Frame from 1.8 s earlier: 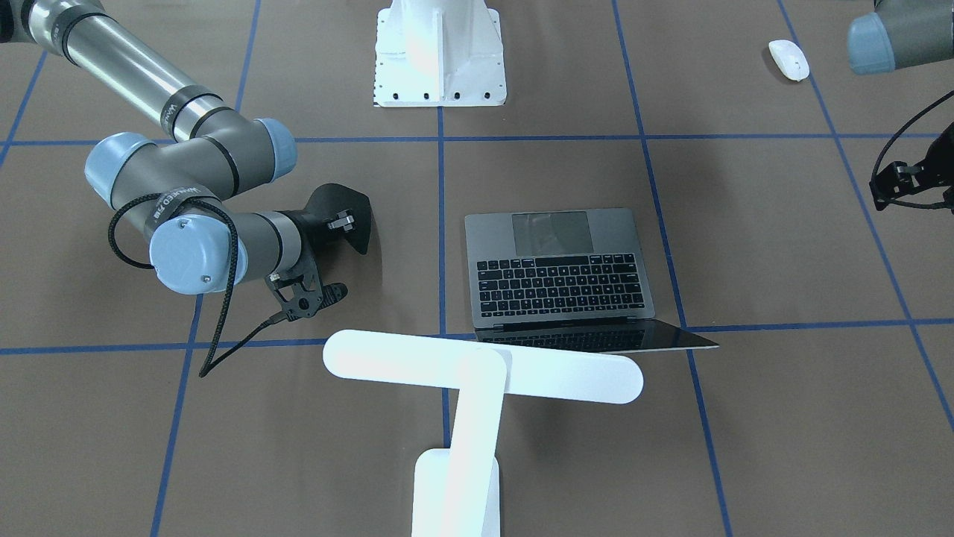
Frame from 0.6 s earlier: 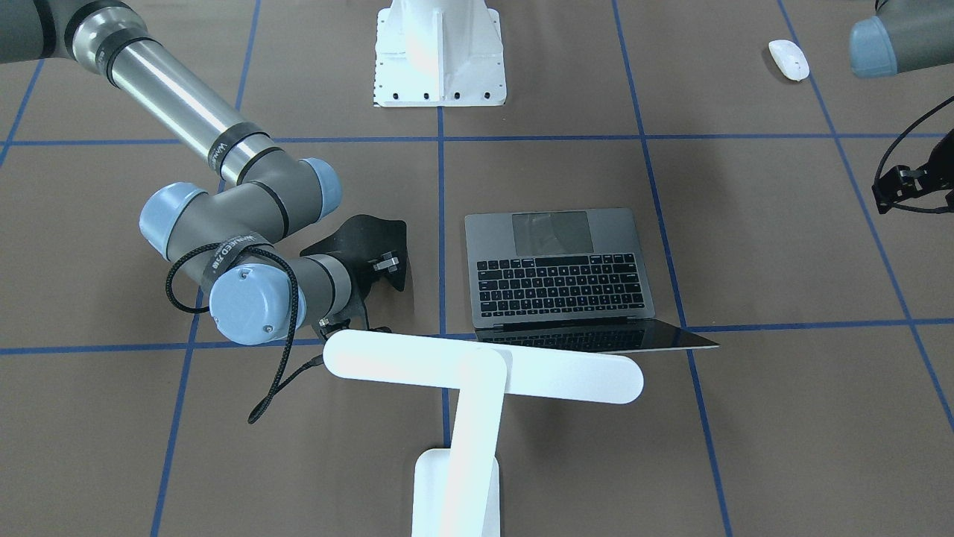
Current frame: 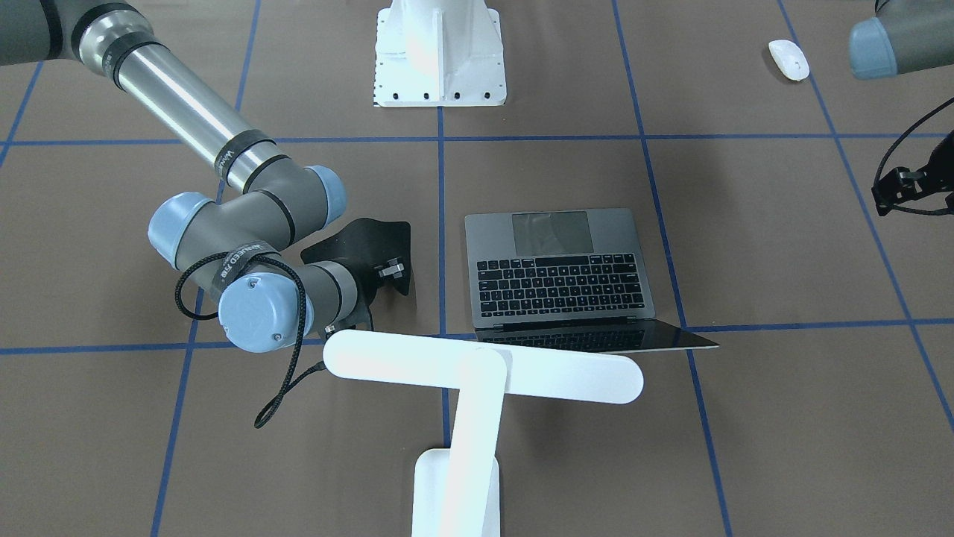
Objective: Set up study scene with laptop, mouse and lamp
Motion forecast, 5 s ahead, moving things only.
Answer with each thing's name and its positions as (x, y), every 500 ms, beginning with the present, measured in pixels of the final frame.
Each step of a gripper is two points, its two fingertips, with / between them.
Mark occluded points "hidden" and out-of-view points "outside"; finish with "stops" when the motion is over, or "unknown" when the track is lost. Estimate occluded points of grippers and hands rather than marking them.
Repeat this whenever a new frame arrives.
black mouse pad: (361, 260) (365, 260) (370, 259) (375, 259) (379, 258) (382, 260) (384, 263) (385, 266) stops
robot's right gripper: (387, 275)/(387, 275) (396, 273)/(395, 273) (398, 276)/(397, 276) (408, 273)/(407, 274) (407, 274)/(406, 274) (404, 276)/(404, 276) (406, 283)/(406, 283) (408, 287)/(407, 287) (409, 289)/(406, 290) (421, 288)/(390, 297) (425, 293)/(379, 309)

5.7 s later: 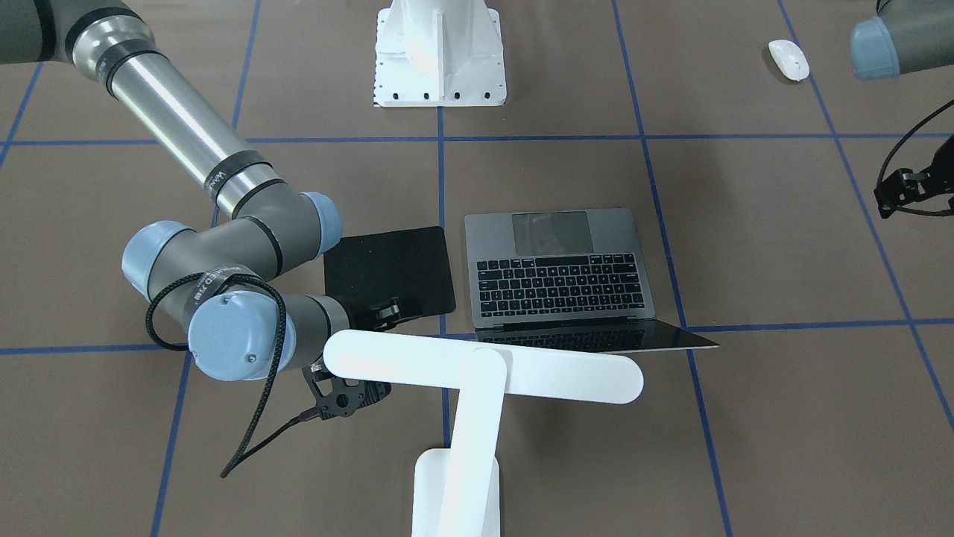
robot's left gripper: (951, 207)/(886, 212) (950, 208)/(885, 212) (951, 185)/(886, 189) (940, 165)/(886, 170) (898, 142)/(854, 150) (853, 114)/(813, 120) (862, 82)/(824, 86) (845, 81)/(807, 88) (810, 78)/(772, 84) (823, 68)/(784, 74) (827, 64)/(788, 70)
robot's right gripper: (409, 315)/(358, 334) (332, 330)/(279, 346) (209, 328)/(152, 336) (147, 292)/(83, 294) (134, 269)/(71, 271) (136, 269)/(72, 272) (135, 270)/(71, 272) (133, 266)/(70, 268) (118, 239)/(56, 242) (106, 220)/(44, 223) (99, 209)/(37, 213)

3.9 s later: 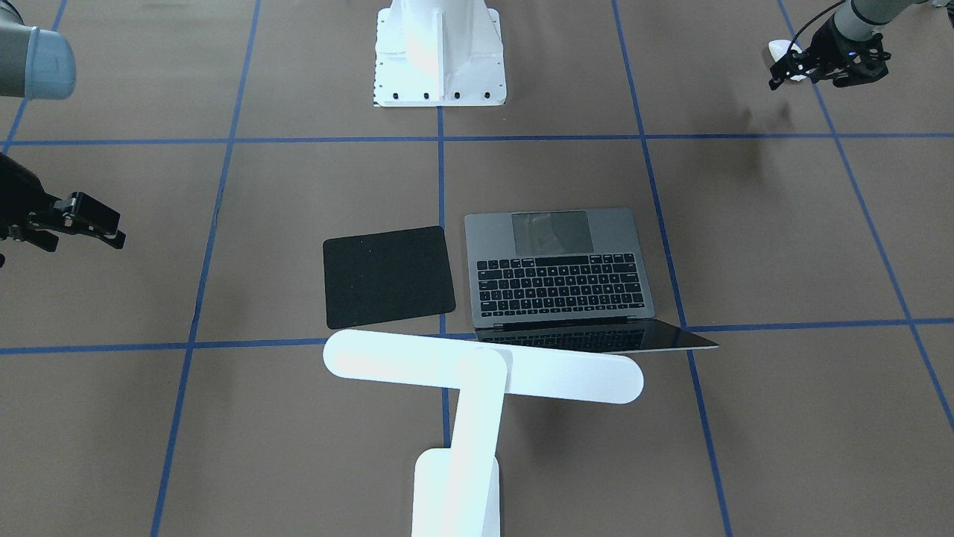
robot's left gripper: (812, 80)/(773, 86) (821, 69)/(782, 75) (827, 65)/(788, 71) (822, 60)/(782, 65) (811, 54)/(771, 59) (814, 54)/(774, 59) (820, 54)/(780, 59) (809, 57)/(770, 61) stops
robot's right gripper: (121, 245)/(58, 247) (108, 224)/(47, 227) (99, 209)/(37, 213) stops

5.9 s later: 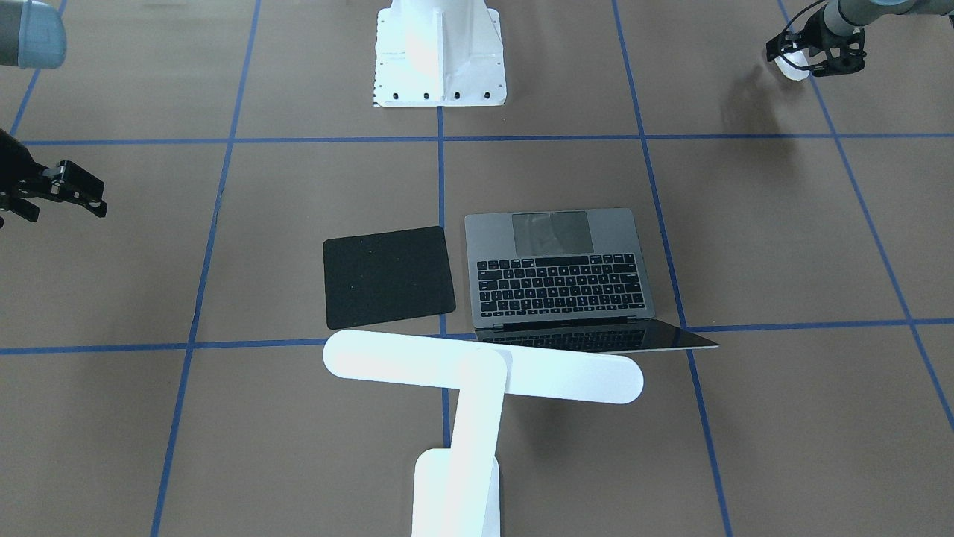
white computer mouse: (789, 60) (789, 60) (789, 60) (789, 60) (787, 58) (787, 53) (788, 48) (789, 42) (790, 35) (791, 34) (784, 41)
robot's left gripper: (809, 53)/(770, 56) (808, 53)/(770, 57) (804, 54)/(772, 58) (801, 55)/(772, 57) (798, 54)/(772, 56) (797, 50)/(771, 51) (795, 45)/(770, 46) (799, 38)/(775, 39) (800, 30)/(776, 30) (801, 29)/(778, 30) (795, 36)/(772, 35)

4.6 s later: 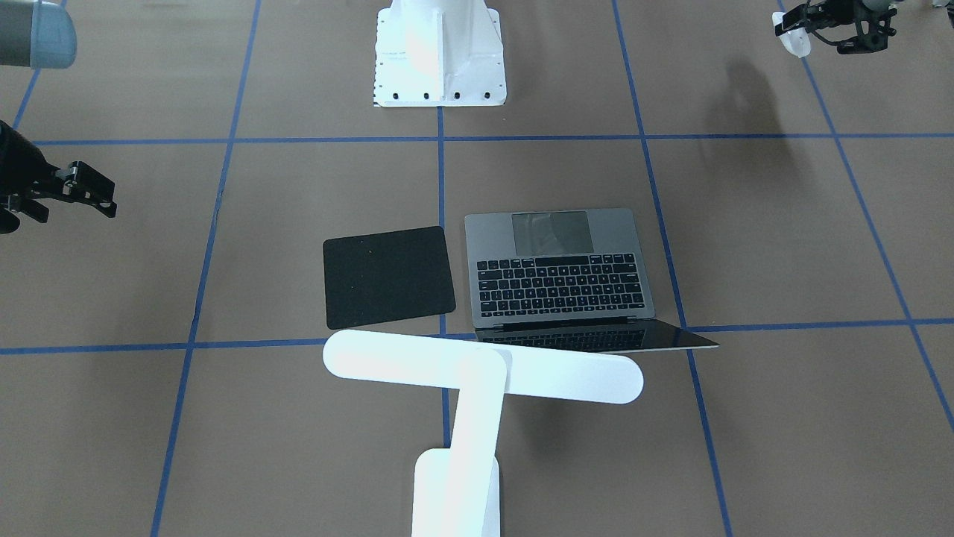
white computer mouse: (792, 34) (781, 43) (766, 59) (751, 75) (755, 90) (780, 107) (836, 129) (880, 157) (891, 201) (902, 245) (808, 235)
robot's left gripper: (801, 30)/(778, 30) (790, 40)/(768, 39) (766, 62)/(746, 60) (752, 74)/(734, 71) (757, 92)/(742, 90) (777, 107)/(764, 101) (833, 130)/(817, 119) (893, 162)/(871, 151) (917, 207)/(892, 201) (913, 245)/(885, 243) (859, 240)/(827, 241)
robot's right gripper: (112, 213)/(49, 217) (117, 213)/(55, 218) (122, 215)/(60, 219) (125, 215)/(64, 219) stops

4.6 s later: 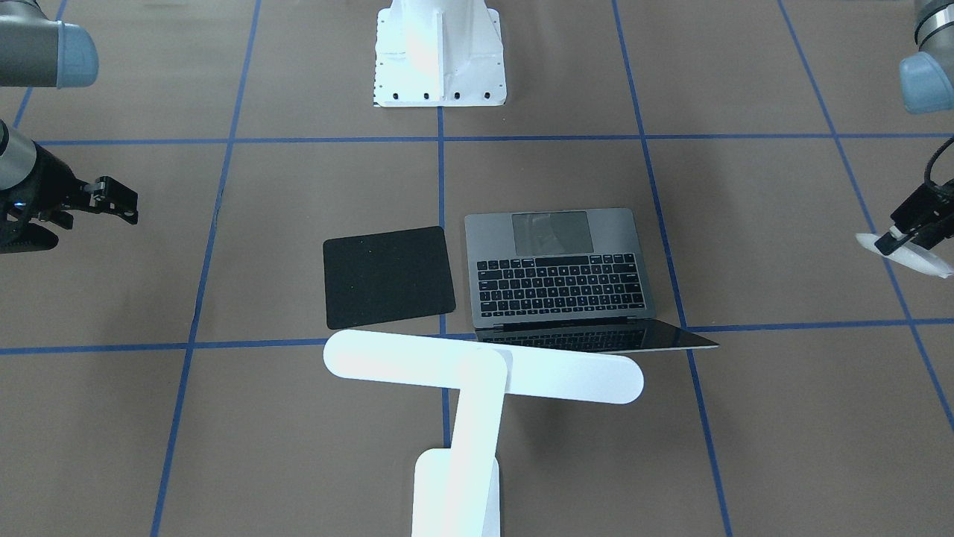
white computer mouse: (905, 255) (779, 228) (654, 202) (553, 189) (478, 192) (439, 218) (413, 241) (396, 257) (398, 265) (402, 273) (405, 280)
robot's left gripper: (909, 252)/(880, 250) (828, 230)/(794, 231) (660, 202)/(626, 206) (552, 170)/(518, 175) (489, 178)/(455, 184) (451, 212)/(416, 218) (422, 233)/(387, 238) (416, 246)/(382, 251) (420, 253)/(386, 258) (420, 260)/(386, 264) (425, 258)/(374, 265)
robot's right gripper: (134, 220)/(73, 224) (127, 221)/(66, 225) (97, 225)/(34, 227) (15, 215)/outside outside outside outside stops

